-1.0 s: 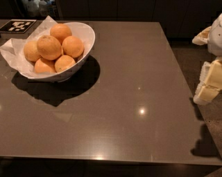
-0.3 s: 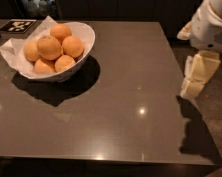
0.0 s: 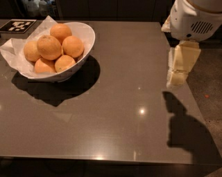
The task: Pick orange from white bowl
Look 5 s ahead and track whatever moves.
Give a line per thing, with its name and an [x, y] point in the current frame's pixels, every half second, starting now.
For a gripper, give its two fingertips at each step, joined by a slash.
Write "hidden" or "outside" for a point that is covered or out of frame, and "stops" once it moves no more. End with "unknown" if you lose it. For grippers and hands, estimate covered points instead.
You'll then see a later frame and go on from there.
robot gripper: [172, 87]/[163, 30] [156, 83]/[147, 26] [123, 72]/[120, 17] [114, 68]/[112, 15] [93, 61]/[93, 12] [80, 57]/[82, 12] [72, 56]/[73, 12] [64, 57]/[62, 13] [57, 57]/[52, 15] [54, 53]/[49, 16] [50, 53]/[47, 19]

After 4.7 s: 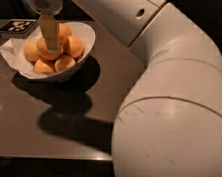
robot gripper: [53, 52]/[49, 16] [48, 54]/[46, 20] [48, 54]/[46, 23] [49, 54]/[48, 26] [50, 55]/[49, 28] [51, 57]/[50, 31] [52, 60]/[51, 34] [53, 61]/[51, 36] [53, 62]/[51, 37] [51, 59]/[49, 40] [50, 59]/[49, 39]

